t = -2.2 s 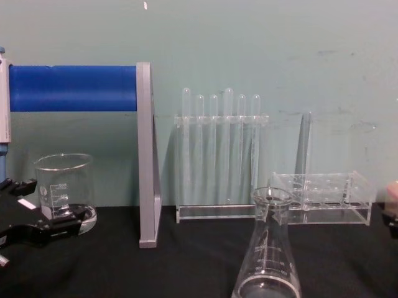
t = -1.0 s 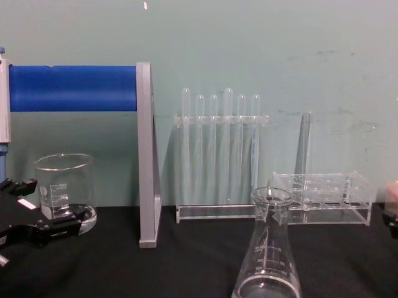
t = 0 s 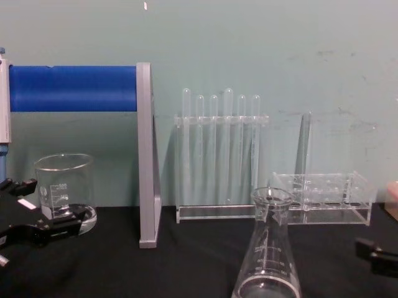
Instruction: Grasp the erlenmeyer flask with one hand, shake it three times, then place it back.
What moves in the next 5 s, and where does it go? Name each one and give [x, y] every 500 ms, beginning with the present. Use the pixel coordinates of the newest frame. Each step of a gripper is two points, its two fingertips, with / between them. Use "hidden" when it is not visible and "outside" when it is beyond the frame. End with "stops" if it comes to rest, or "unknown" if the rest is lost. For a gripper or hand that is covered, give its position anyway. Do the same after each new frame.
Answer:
glass erlenmeyer flask: [268, 263] [268, 263] [268, 263] [268, 263] [268, 263] [268, 263] [269, 262] [274, 252] [286, 224] [297, 199] [290, 201]
robot's right gripper: [360, 243]/outside [310, 245]/[354, 214] [270, 242]/[314, 213] [249, 231]/[293, 206] [241, 221]/[285, 198] [238, 223]/[282, 200] [244, 219]/[276, 202] [251, 215]/[271, 204] [269, 169]/[290, 160] [283, 143]/[304, 136] [280, 145]/[301, 137]

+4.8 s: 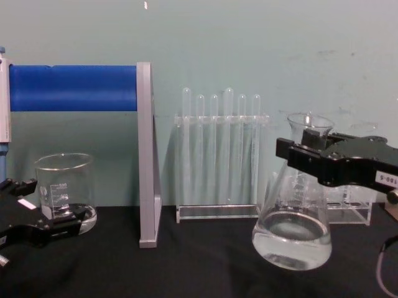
glass erlenmeyer flask: [297, 197] [280, 206] [238, 230] [242, 225] [305, 188] [356, 172] [350, 175] [307, 192] [274, 210] [282, 210] [323, 192]
robot's right gripper: [282, 143]/[303, 136] [264, 149]/[286, 141] [215, 168]/[238, 156] [218, 167]/[240, 154] [287, 134]/[308, 126] [346, 123]/[367, 117] [349, 125]/[371, 119] [290, 136]/[311, 128] [244, 157]/[265, 146] [260, 149]/[281, 140] [310, 134]/[331, 127]

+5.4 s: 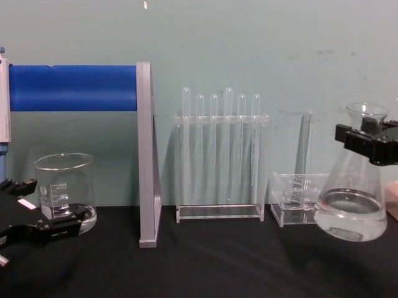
glass erlenmeyer flask: [355, 177] [349, 181] [298, 198] [269, 219] [253, 233] [283, 207] [324, 185] [350, 178] [345, 180] [325, 186] [303, 195]
robot's right gripper: [341, 129]/[363, 123] [337, 132]/[358, 126] [283, 144]/[304, 136] [243, 163]/[264, 152] [227, 175]/[248, 162] [259, 151]/[280, 141] [310, 134]/[331, 127] [337, 129]/[359, 123] [339, 131]/[360, 125] [306, 136]/[327, 129] [285, 144]/[306, 136]

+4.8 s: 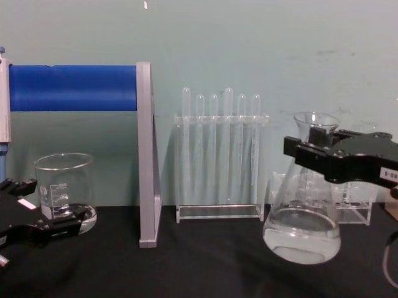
glass erlenmeyer flask: [306, 193] [300, 198] [298, 216] [296, 233] [295, 249] [292, 261] [291, 270] [293, 272] stops
robot's right gripper: [290, 141]/[311, 133] [282, 145]/[303, 136] [280, 153]/[301, 145] [277, 182]/[298, 172] [273, 199]/[293, 189] [270, 213]/[291, 203] [269, 222]/[290, 212] [269, 223]/[290, 213] [263, 227]/[295, 210] [258, 231]/[302, 208] [268, 238]/[313, 213]

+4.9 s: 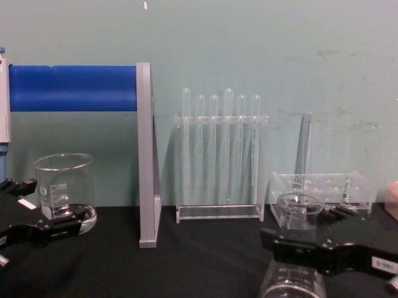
robot's right gripper: [264, 233]/[309, 209] [291, 260]/[335, 231] [335, 259]/[380, 233] [365, 216]/outside [357, 210]/outside stops

